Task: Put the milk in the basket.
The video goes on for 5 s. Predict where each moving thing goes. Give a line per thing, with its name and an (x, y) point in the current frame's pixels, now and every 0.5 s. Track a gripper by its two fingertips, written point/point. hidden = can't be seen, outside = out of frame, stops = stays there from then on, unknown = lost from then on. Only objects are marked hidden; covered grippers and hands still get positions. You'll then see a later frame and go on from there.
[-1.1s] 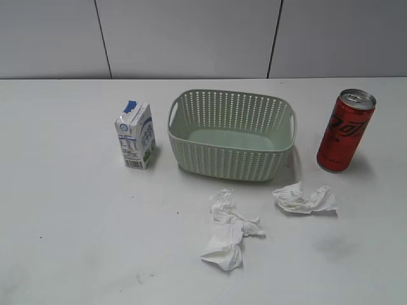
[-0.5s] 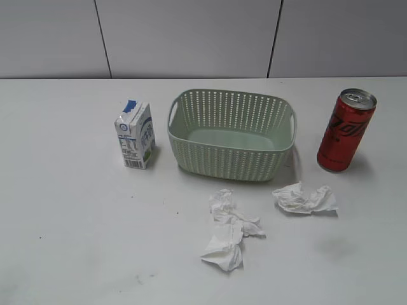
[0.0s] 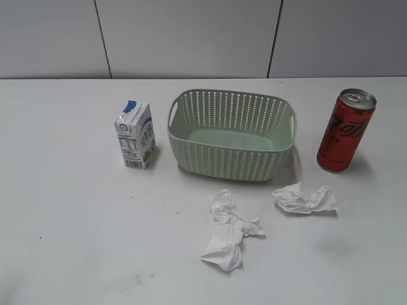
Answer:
blue and white milk carton: (135, 135) (135, 135) (135, 135) (135, 135) (130, 124) (158, 116) (209, 117) (226, 121) (221, 128) stops
robot's left gripper: outside outside (82, 78)/(117, 93) (114, 120)/(142, 134) (122, 126)/(136, 133) (124, 23)/(141, 32) (217, 80)/(231, 90) (210, 111)/(233, 130) (125, 15)/(157, 35) outside outside

